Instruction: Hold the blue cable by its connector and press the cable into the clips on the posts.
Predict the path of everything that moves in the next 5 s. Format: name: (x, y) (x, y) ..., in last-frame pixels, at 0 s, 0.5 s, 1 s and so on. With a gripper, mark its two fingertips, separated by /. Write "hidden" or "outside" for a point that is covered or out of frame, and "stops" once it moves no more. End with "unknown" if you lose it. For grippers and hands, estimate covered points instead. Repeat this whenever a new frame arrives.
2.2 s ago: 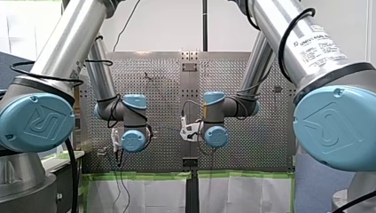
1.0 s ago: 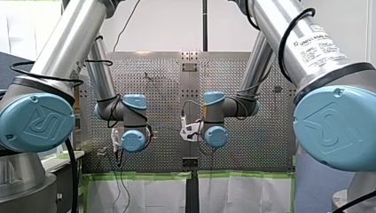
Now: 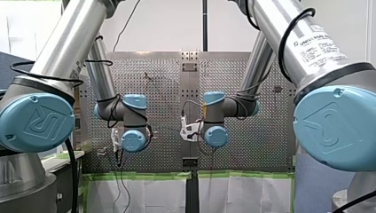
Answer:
blue cable: (125, 165) (125, 165) (124, 165) (123, 166) (122, 166) (120, 168) (119, 170) (119, 170) (120, 166) (120, 158) (120, 152)
left gripper: (156, 130)/(156, 135) (156, 130)/(156, 135) (155, 132)/(155, 136) (154, 134)/(153, 139) (152, 137)/(152, 142) (150, 142)/(149, 147) (148, 147)/(147, 151) (149, 146)/(148, 150) (150, 139)/(150, 143) (151, 125)/(150, 129) (152, 108)/(152, 112)
right gripper: (207, 128)/(207, 131) (207, 128)/(207, 131) (207, 128)/(207, 131) (207, 128)/(207, 131) (207, 128)/(207, 131) (207, 128)/(207, 131) (207, 132)/(207, 135) (208, 139)/(208, 142) (206, 133)/(206, 137) (203, 117)/(203, 121) (200, 113)/(200, 117)

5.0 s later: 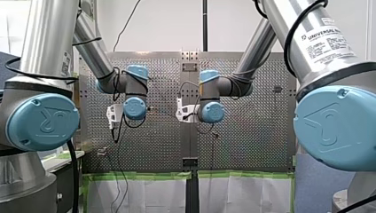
blue cable: (120, 152) (118, 146) (116, 141) (117, 137) (118, 134) (118, 133) (120, 134) (123, 135) stops
left gripper: (152, 108)/(152, 112) (148, 96)/(147, 100) (143, 86)/(142, 90) (139, 80)/(139, 84) (138, 76)/(137, 80) (138, 73)/(137, 77) (140, 73)/(139, 77) (143, 74)/(142, 78) stops
right gripper: (200, 113)/(200, 117) (197, 104)/(197, 107) (193, 95)/(193, 99) (191, 89)/(191, 93) (188, 84)/(188, 88) (188, 79)/(188, 83) (189, 78)/(189, 82) (189, 79)/(189, 82) (188, 77)/(188, 80) (189, 78)/(189, 81) (191, 79)/(191, 82)

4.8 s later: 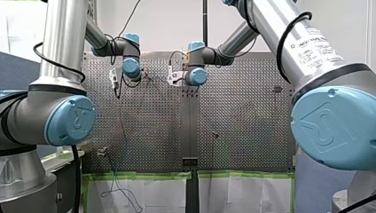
left gripper: (144, 74)/(143, 78) (142, 76)/(141, 80) (141, 78)/(140, 81) (141, 79)/(140, 82) (141, 79)/(140, 83) (141, 78)/(140, 82) (142, 77)/(140, 80) (144, 76)/(142, 79) (146, 75)/(144, 78) (148, 76)/(146, 79) (152, 78)/(151, 81)

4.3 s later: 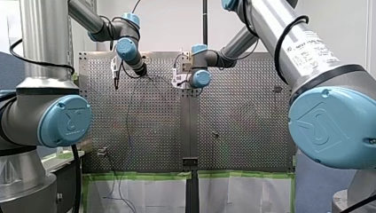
blue cable: (129, 134) (130, 135) (131, 135) (131, 136) (131, 135) (130, 135) (130, 135) (131, 135) (132, 135) (133, 134) (134, 126)
left gripper: (146, 75)/(144, 78) (151, 77)/(149, 80) (155, 79)/(154, 82) (160, 80)/(158, 83) (162, 78)/(160, 81) (163, 77)/(161, 80) (163, 76)/(161, 79) (163, 74)/(162, 77) (167, 77)/(165, 80) (171, 82)/(170, 85) (178, 91)/(176, 94)
right gripper: (193, 82)/(193, 86) (194, 82)/(194, 86) (195, 82)/(195, 86) (196, 82)/(196, 86) (196, 82)/(196, 86) (196, 83)/(196, 86) (196, 84)/(196, 88) (196, 86)/(196, 89) (197, 87)/(197, 91) (200, 90)/(200, 93) (205, 98)/(206, 101)

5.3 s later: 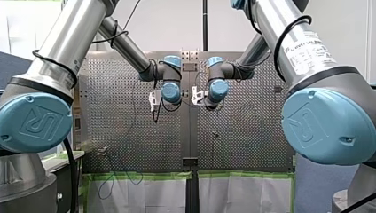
left gripper: (182, 96)/(180, 99) (188, 104)/(187, 107) (195, 111)/(194, 114) (200, 118)/(200, 121) (205, 124)/(204, 127) (212, 132)/(211, 135) (213, 136)/(213, 139) (214, 136)/(213, 139) (214, 136)/(214, 139) (217, 137)/(217, 140) (219, 138)/(219, 141)
right gripper: (209, 102)/(209, 106) (216, 111)/(217, 115) (224, 120)/(225, 124) (229, 127)/(229, 130) (231, 128)/(232, 132) (236, 134)/(237, 137) (242, 137)/(242, 140) (246, 135)/(246, 139) (249, 134)/(249, 138) stops

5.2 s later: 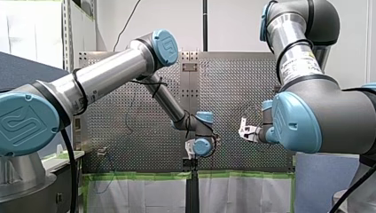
left gripper: (219, 138)/(219, 141) (218, 136)/(218, 139) (218, 134)/(217, 137) (216, 134)/(215, 137) (218, 134)/(217, 137) (220, 135)/(219, 138) (218, 137)/(218, 139) (215, 136)/(214, 139) (212, 135)/(212, 138) stops

